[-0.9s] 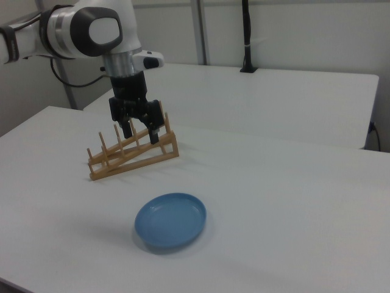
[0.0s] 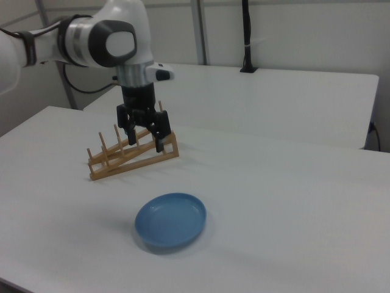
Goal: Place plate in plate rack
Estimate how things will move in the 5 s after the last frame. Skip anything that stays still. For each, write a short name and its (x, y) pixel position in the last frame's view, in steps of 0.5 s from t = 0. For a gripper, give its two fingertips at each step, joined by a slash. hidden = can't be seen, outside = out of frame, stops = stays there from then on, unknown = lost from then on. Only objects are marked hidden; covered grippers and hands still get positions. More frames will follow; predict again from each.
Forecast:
blue plate: (171, 220) (171, 220) (171, 220) (171, 211) (170, 190) (170, 170) (157, 149) (133, 129) (109, 108) (98, 108) (97, 122)
black robot gripper: (132, 144)/(160, 151) (155, 170)/(186, 176) (174, 192)/(205, 197) (184, 193)/(209, 196) (189, 177)/(206, 179) (194, 160)/(203, 161) (179, 139)/(184, 140) (147, 116)/(151, 115) (115, 92)/(118, 90) (100, 90)/(103, 88) (97, 103)/(100, 101)

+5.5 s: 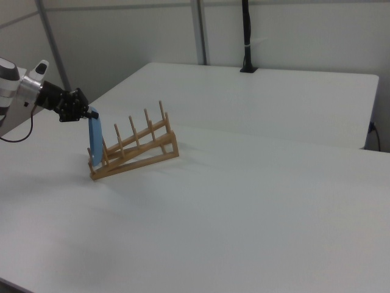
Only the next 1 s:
black robot gripper: (94, 118)/(97, 116) (86, 123)/(96, 110) (68, 113)/(86, 111)

